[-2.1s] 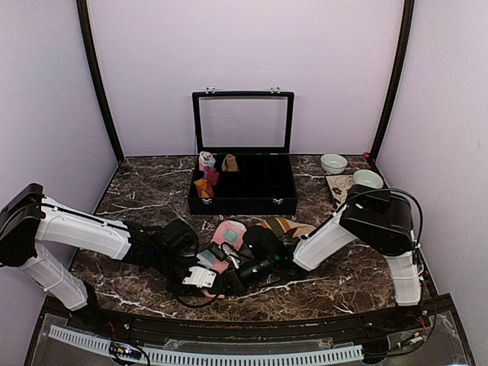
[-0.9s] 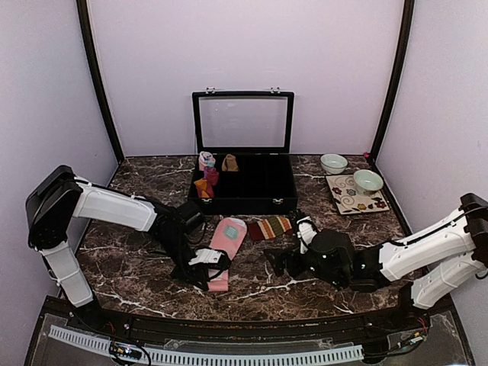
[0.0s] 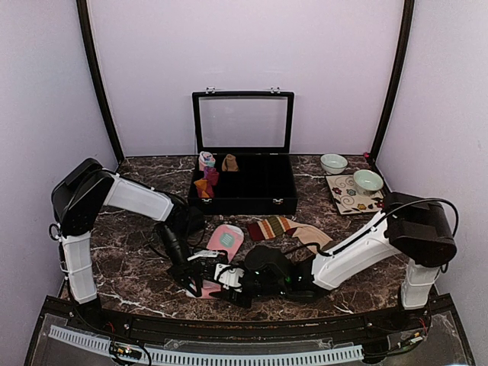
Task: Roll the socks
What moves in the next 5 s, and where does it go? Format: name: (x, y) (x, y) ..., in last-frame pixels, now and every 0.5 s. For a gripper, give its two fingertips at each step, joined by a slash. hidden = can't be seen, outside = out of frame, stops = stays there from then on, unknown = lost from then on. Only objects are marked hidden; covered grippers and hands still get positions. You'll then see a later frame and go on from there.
left gripper: (201, 295)/(195, 296) (200, 295)/(195, 296) (199, 295)/(195, 296) (191, 293)/(185, 295) (176, 277)/(166, 280) (187, 283)/(175, 289) (202, 288)/(190, 294) (203, 289)/(193, 294) (203, 289)/(196, 293) stops
right gripper: (210, 292)/(213, 297) (207, 297)/(210, 304) (204, 296)/(207, 303) (200, 293)/(204, 300) (198, 291)/(200, 297) (201, 287)/(203, 293) (208, 287)/(211, 292) (228, 277)/(232, 286) (247, 268)/(253, 280) (264, 260)/(271, 275) (234, 281)/(239, 296)

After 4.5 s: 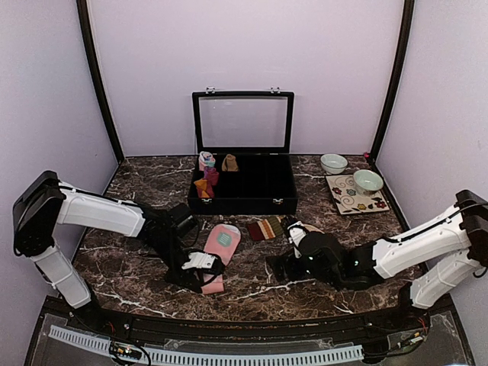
pink sock with teal patches: (219, 257) (219, 257) (220, 256) (220, 256) (220, 256) (219, 256) (217, 258) (209, 259) (200, 258) (193, 256) (192, 253)
left gripper: (204, 290)/(199, 293) (204, 290)/(199, 292) (204, 290)/(199, 292) (204, 290)/(199, 292) (204, 290)/(199, 292) (203, 290)/(198, 292) (193, 285)/(186, 288) (180, 259)/(171, 264) (183, 252)/(176, 262) (185, 246)/(179, 259) (182, 238)/(179, 257)
right gripper: (265, 259)/(273, 274) (236, 280)/(241, 294) (211, 297)/(215, 311) (208, 297)/(212, 308) (206, 295)/(210, 305) (205, 291)/(209, 299) (206, 289)/(209, 296) (198, 278)/(201, 285) (187, 261)/(192, 267) (178, 246)/(184, 253) (175, 241)/(183, 248)

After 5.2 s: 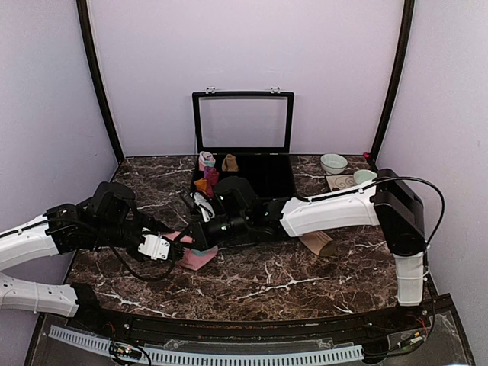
pink sock with teal patches: (191, 252) (192, 251) (192, 248) (192, 243) (195, 243) (196, 248) (196, 258) (195, 270) (190, 284) stops
left gripper: (180, 235)/(178, 255) (181, 232)/(180, 251) (181, 229)/(180, 247) (179, 224)/(177, 242) (181, 223)/(179, 237) (184, 230)/(181, 237) (182, 237)/(179, 240) (178, 244)/(174, 246) (173, 256)/(169, 259) stops
right gripper: (174, 239)/(181, 246) (176, 236)/(183, 243) (176, 232)/(183, 239) (173, 227)/(180, 234) (174, 221)/(182, 229) (181, 215)/(190, 228) (198, 217)/(211, 232) (217, 217)/(236, 234) (217, 216)/(240, 233) (199, 252)/(204, 260) (190, 256)/(198, 266)

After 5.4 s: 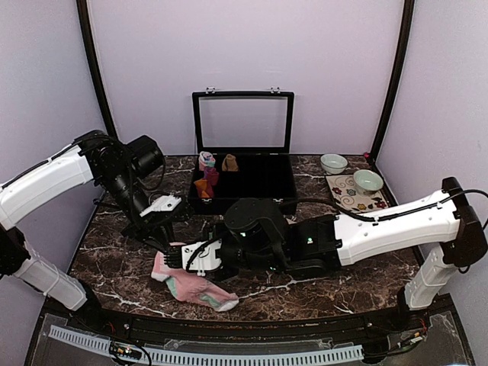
pink sock with teal patches: (188, 281) (190, 273) (196, 265) (198, 262) (189, 263) (182, 259) (185, 255) (184, 263) (186, 266) (191, 263) (188, 260)
left gripper: (173, 255)/(169, 258) (172, 251)/(168, 253) (176, 240)/(172, 243) (177, 233)/(173, 236) (176, 228)/(172, 231) (177, 221)/(173, 225) (178, 222)/(175, 225) (176, 229)/(172, 232) (175, 236)/(171, 239) (173, 242)/(170, 244) (171, 247)/(167, 249)
right gripper: (184, 259)/(194, 270) (181, 252)/(192, 266) (183, 245)/(196, 262) (182, 236)/(196, 257) (178, 229)/(193, 251) (185, 223)/(200, 242) (189, 223)/(206, 240) (172, 237)/(186, 251) (176, 239)/(189, 254) (182, 242)/(197, 261) (181, 249)/(198, 268)

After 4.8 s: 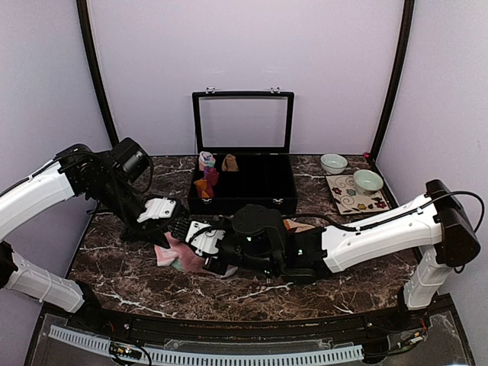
pink sock with teal patches: (188, 257) (188, 267) (188, 266) (189, 261) (190, 256) (191, 251) (191, 249) (191, 246) (186, 247) (181, 248) (188, 231)
left gripper: (171, 246)/(167, 249) (170, 248)/(166, 250) (170, 247)/(166, 249) (169, 247)/(165, 250) (168, 248)/(164, 251) (169, 246)/(163, 250) (174, 237)/(169, 240) (178, 229)/(173, 232) (174, 228)/(171, 235) (173, 233)/(173, 243) (178, 207)/(175, 220)
right gripper: (185, 244)/(201, 265) (174, 258)/(191, 272) (170, 249)/(189, 262) (172, 241)/(188, 252) (174, 234)/(186, 242) (176, 227)/(185, 233) (175, 223)/(183, 230) (173, 220)/(181, 227) (169, 218)/(176, 225) (165, 218)/(173, 225) (173, 212)/(178, 218)

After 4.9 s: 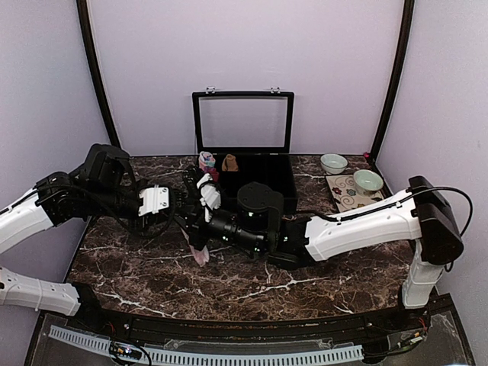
pink sock with teal patches: (189, 233) (181, 216) (174, 203) (177, 212) (186, 252) (173, 269) (163, 278) (160, 279) (158, 279) (167, 269) (174, 260)
left gripper: (179, 210)/(175, 222) (172, 188)/(171, 206) (166, 171)/(167, 193) (172, 181)/(171, 198) (176, 226)/(171, 231) (168, 239)/(165, 246) (161, 245)/(158, 254) (159, 245)/(157, 255) (158, 245)/(155, 255) (163, 241)/(160, 249) (167, 237)/(164, 244)
right gripper: (174, 213)/(179, 220) (167, 198)/(171, 204) (161, 185)/(164, 191) (170, 189)/(173, 196) (194, 209)/(199, 218) (184, 221)/(184, 240) (179, 225)/(177, 248) (172, 238)/(174, 256) (166, 239)/(173, 255) (171, 229)/(181, 243) (174, 221)/(184, 234)

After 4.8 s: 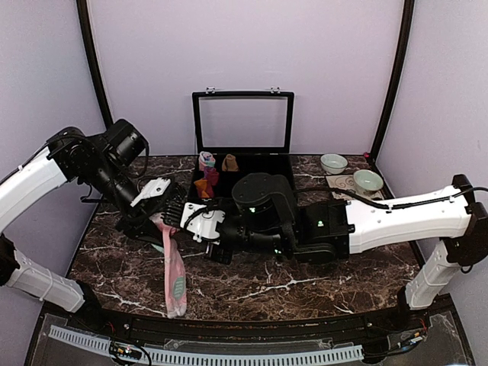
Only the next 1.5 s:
pink sock with teal patches: (172, 263) (176, 257) (180, 251) (184, 246)
left gripper: (165, 239)/(162, 246) (170, 234)/(166, 240) (174, 228)/(170, 234) (178, 222)/(174, 228)
right gripper: (173, 223)/(185, 237) (175, 219)/(184, 231) (178, 215)/(184, 224) (180, 211)/(184, 217)

